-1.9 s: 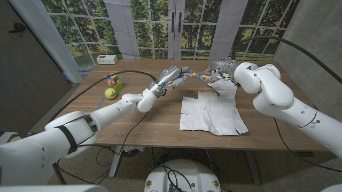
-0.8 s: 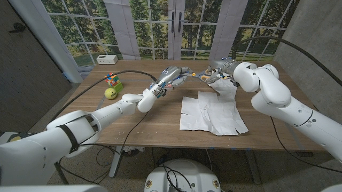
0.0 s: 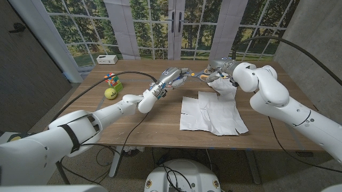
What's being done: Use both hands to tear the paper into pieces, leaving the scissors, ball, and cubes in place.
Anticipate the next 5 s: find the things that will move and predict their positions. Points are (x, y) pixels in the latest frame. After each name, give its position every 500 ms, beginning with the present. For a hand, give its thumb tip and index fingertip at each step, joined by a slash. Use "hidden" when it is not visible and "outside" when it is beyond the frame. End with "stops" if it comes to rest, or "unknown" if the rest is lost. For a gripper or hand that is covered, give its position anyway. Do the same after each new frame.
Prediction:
left robot hand: (186, 77)/(190, 73) (187, 77)/(190, 73) (187, 78)/(190, 73) (189, 79)/(189, 72) (193, 81)/(190, 72) (194, 81)/(193, 73) (194, 81)/(193, 69) (193, 81)/(192, 65) (191, 80)/(190, 62) (189, 78)/(187, 60) (187, 76)/(183, 57)

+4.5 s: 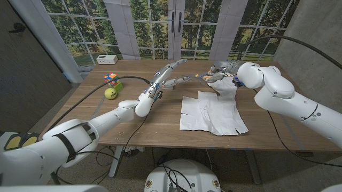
scissors with grey and yellow handles: (203, 76) (204, 75) (206, 74) (207, 73) (207, 71) (205, 67) (202, 63) (204, 60) (205, 58) stops
left robot hand: (189, 78)/(187, 60) (187, 76)/(183, 57) (184, 73)/(179, 55) (180, 71)/(172, 52) (177, 69)/(168, 51) (177, 69)/(167, 51) (177, 69)/(167, 51) (179, 68)/(169, 51) (179, 69)/(170, 51) stops
right robot hand: (206, 80)/(209, 73) (208, 79)/(211, 72) (210, 78)/(213, 71) (213, 77)/(214, 70) (214, 76)/(215, 69) (211, 73)/(213, 68) (207, 70)/(211, 66) (205, 66)/(210, 68) (206, 64)/(210, 68) stops

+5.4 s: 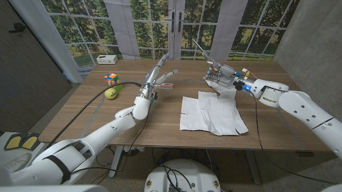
scissors with grey and yellow handles: (208, 57) (209, 56) (210, 56) (211, 55) (212, 55) (212, 54) (213, 55) (215, 55) (216, 55) (217, 55) (219, 55)
right robot hand: (207, 61)/(209, 69) (207, 60)/(206, 70) (207, 59)/(203, 70) (208, 58)/(201, 70) (208, 57)/(200, 69) (208, 57)/(200, 69) (209, 57)/(200, 70) (210, 57)/(200, 70) stops

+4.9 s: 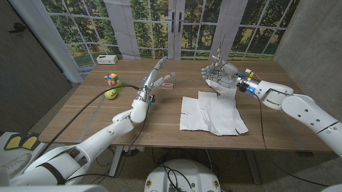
scissors with grey and yellow handles: (219, 55) (219, 55) (220, 54) (221, 54) (221, 54) (223, 54) (223, 54) (224, 55) stops
left robot hand: (175, 74)/(167, 57) (175, 74)/(167, 57) (175, 75)/(168, 58) (179, 80)/(174, 61) (183, 85)/(180, 63) (185, 88)/(183, 64) (186, 90)/(186, 69) (188, 94)/(191, 74) (190, 99)/(196, 78) (193, 104)/(201, 83) (193, 107)/(203, 87)

